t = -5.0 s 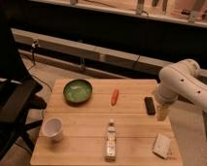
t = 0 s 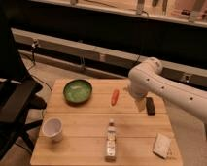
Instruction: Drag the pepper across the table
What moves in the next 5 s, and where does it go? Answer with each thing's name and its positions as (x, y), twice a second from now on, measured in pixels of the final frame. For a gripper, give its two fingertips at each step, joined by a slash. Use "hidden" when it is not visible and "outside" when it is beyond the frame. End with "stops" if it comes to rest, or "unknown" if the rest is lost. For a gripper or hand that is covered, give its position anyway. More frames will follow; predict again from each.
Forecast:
robot's right gripper: (139, 111)/(125, 92) (136, 110)/(121, 93) (134, 109)/(118, 94) (133, 109)/(116, 94) (132, 108)/(114, 95) (130, 108)/(112, 96) (129, 108)/(111, 97) (128, 109)/(110, 99) (128, 109)/(109, 100) (127, 110)/(108, 101) (126, 110)/(107, 102)

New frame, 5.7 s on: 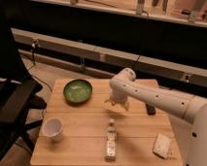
robot's right gripper: (125, 110)/(106, 103) (128, 102)/(109, 96) (135, 95)/(116, 90) (130, 98)/(111, 94) (130, 96)/(111, 93) (127, 99)/(109, 95) (126, 98)/(107, 95) (125, 100)/(107, 97) stops

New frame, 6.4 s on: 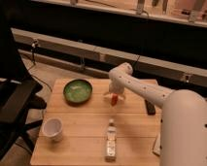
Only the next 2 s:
robot's right gripper: (123, 100)/(105, 96) (123, 100)/(106, 96) (122, 101)/(108, 97) (117, 100)/(113, 99) (117, 99)/(116, 98)

